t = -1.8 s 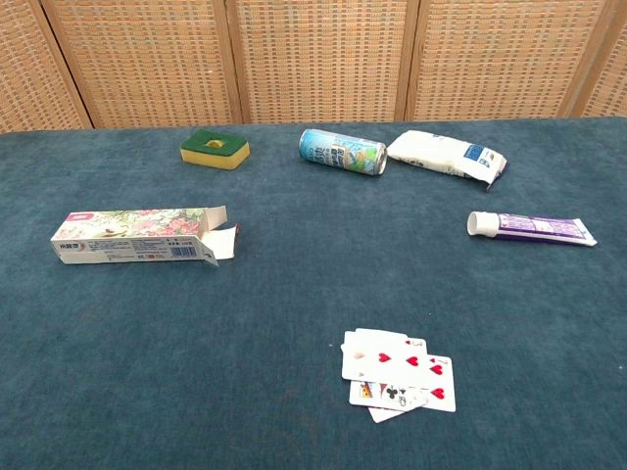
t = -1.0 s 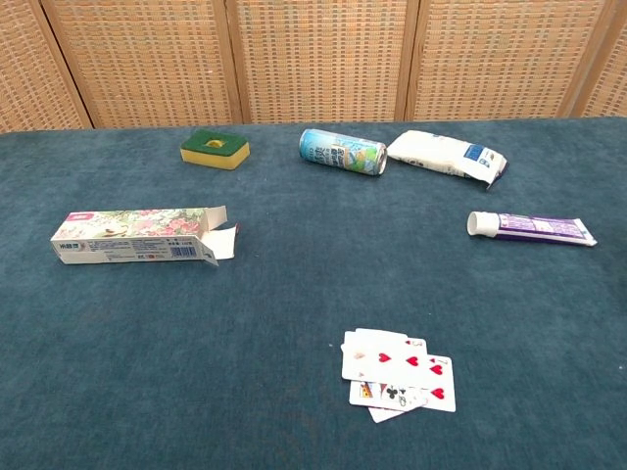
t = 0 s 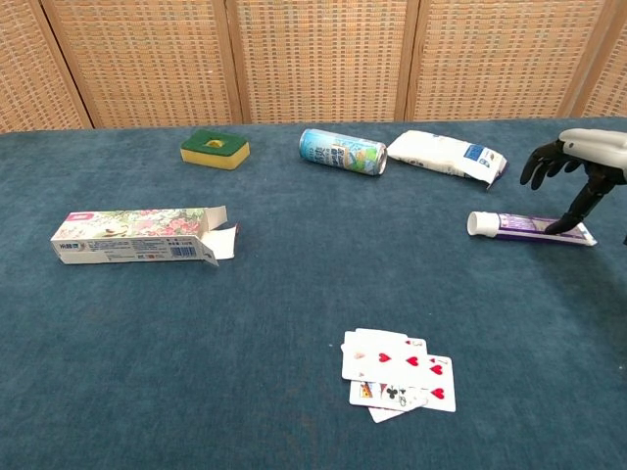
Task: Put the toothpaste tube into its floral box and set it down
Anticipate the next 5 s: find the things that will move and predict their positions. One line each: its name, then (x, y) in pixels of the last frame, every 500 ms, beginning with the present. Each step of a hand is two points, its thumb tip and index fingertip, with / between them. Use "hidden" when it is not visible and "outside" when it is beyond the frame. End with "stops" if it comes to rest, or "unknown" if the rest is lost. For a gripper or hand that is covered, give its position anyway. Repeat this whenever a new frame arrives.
purple and white toothpaste tube: (531, 228) (531, 228) (532, 227) (540, 214) (572, 189) (604, 182) (622, 182) (624, 176) (618, 153) (603, 140) (585, 138)
floral toothpaste box: (141, 236) (141, 236) (141, 236) (141, 236) (141, 236) (141, 236) (143, 232) (167, 202) (255, 148) (340, 142) (393, 155)
left robot hand: outside outside outside outside (25, 211)/(66, 108) (73, 237)/(115, 143) (129, 257)/(162, 189) (159, 224)/(182, 179) (237, 166)/(272, 121) (315, 156)/(357, 113) (366, 170)/(410, 125)
right robot hand: (546, 231)/(521, 183) (532, 246)/(509, 202) (530, 240)/(516, 209) (538, 224)/(527, 198) (576, 201)/(565, 174) (612, 195)/(604, 166) (625, 199)/(623, 168) outside (625, 157)/(620, 122) (616, 153)/(608, 121) (595, 151)/(585, 120)

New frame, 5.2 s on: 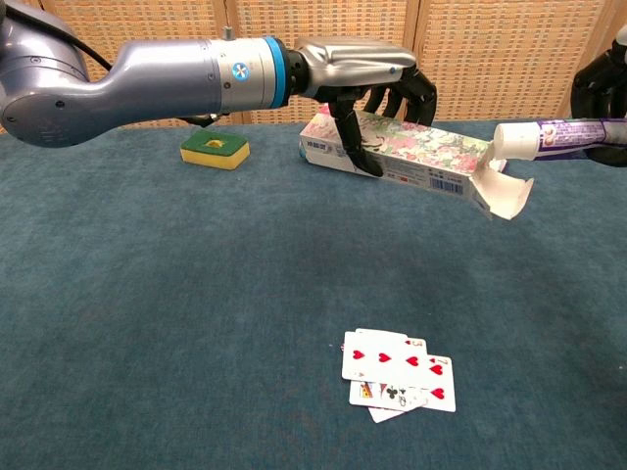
purple and white toothpaste tube: (578, 138) (574, 146) (572, 142) (579, 134) hidden (581, 95) hidden hidden hidden hidden hidden
floral toothpaste box: (409, 158) (416, 148) (427, 145) (452, 145) (487, 144) (502, 127) (469, 78) (420, 74) (401, 118) (292, 194) (292, 218)
left robot hand: (381, 173)/(426, 127) (389, 165)/(433, 118) (401, 164)/(442, 116) (428, 166)/(460, 115) (471, 169)/(488, 115) (495, 152)/(498, 99) (474, 95)/(458, 50) (428, 78)/(412, 34) (390, 123)/(408, 87) (290, 202)/(313, 173) (271, 215)/(310, 147)
right robot hand: (586, 152)/(575, 120) (582, 160)/(572, 129) (572, 158)/(562, 126) (577, 157)/(555, 121) (605, 147)/(581, 101) outside outside outside outside outside outside

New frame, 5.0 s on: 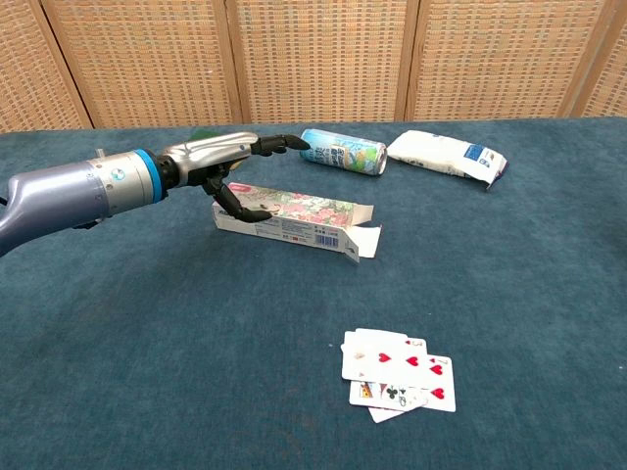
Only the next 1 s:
left robot hand: (271, 215)/(310, 147) (198, 154)/(234, 68) outside

